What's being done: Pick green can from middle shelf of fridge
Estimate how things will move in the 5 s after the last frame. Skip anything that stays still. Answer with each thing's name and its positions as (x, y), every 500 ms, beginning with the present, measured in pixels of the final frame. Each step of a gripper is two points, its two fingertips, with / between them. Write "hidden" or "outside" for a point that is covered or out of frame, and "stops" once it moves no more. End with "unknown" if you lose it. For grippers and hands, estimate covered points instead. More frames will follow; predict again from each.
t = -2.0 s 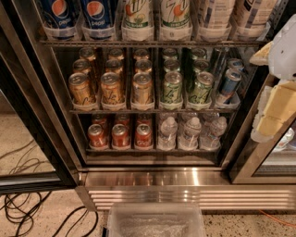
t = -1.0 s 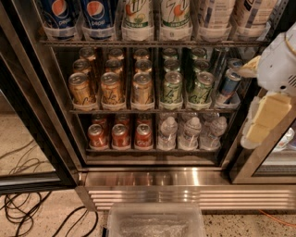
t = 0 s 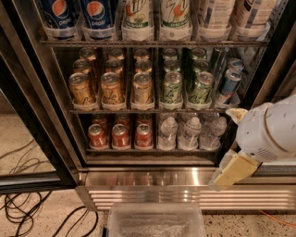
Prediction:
robot gripper: (212, 187)/(227, 112) (201, 175)/(228, 107) (196, 172)/(229, 112) (194, 173)/(230, 120) (186, 164)/(232, 122) (178, 143)/(230, 117) (172, 125)/(226, 110) (167, 123)/(219, 106) (165, 124)/(215, 104) (165, 124)/(211, 104) (168, 121)/(203, 106)

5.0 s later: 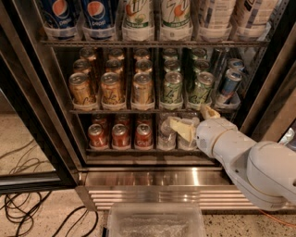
robot gripper: (168, 121)/(203, 106) (173, 119)/(203, 107) (183, 113)/(203, 108) (187, 109)/(208, 104) (186, 104)/(209, 98) (182, 103)/(211, 95) (180, 102)/(211, 94) (180, 101)/(210, 93) (182, 100)/(210, 93) (185, 100)/(210, 94) (187, 99)/(214, 94)

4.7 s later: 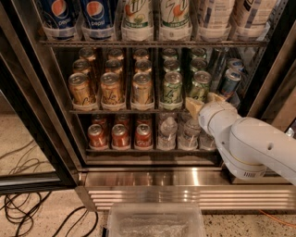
blue and silver Red Bull can: (228, 86) (228, 86) (233, 86) (236, 86) (234, 87) stops
robot gripper: (186, 100)/(210, 94) (187, 99)/(216, 94) (185, 98)/(222, 93) (183, 97)/(225, 90) (183, 94)/(220, 87) (183, 91)/(216, 85) (184, 88)/(213, 83) (184, 88)/(213, 83) (186, 88)/(215, 85) (187, 89)/(216, 86) (189, 89)/(217, 87)

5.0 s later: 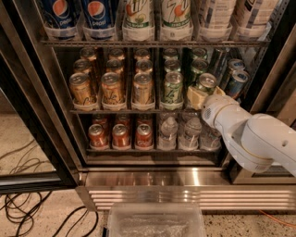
green LaCroix can: (203, 89) (208, 85) (227, 73) (250, 60) (261, 56) (265, 53) (262, 53) (253, 60) (231, 82) (216, 103) (211, 115)
green LaCroix can: (197, 75) (197, 76) (199, 82) (201, 88) stops
green LaCroix can: (196, 63) (196, 63) (197, 66) (197, 69) (198, 72) stops
robot gripper: (189, 89)/(217, 87) (194, 85)/(224, 84) (212, 72)/(244, 71) (234, 59)/(270, 56) (243, 59)/(280, 50) (246, 61)/(281, 44) (244, 63)/(277, 43) (234, 72)/(267, 48) (216, 97)/(246, 65) (204, 120)/(230, 82) (197, 133)/(223, 91)

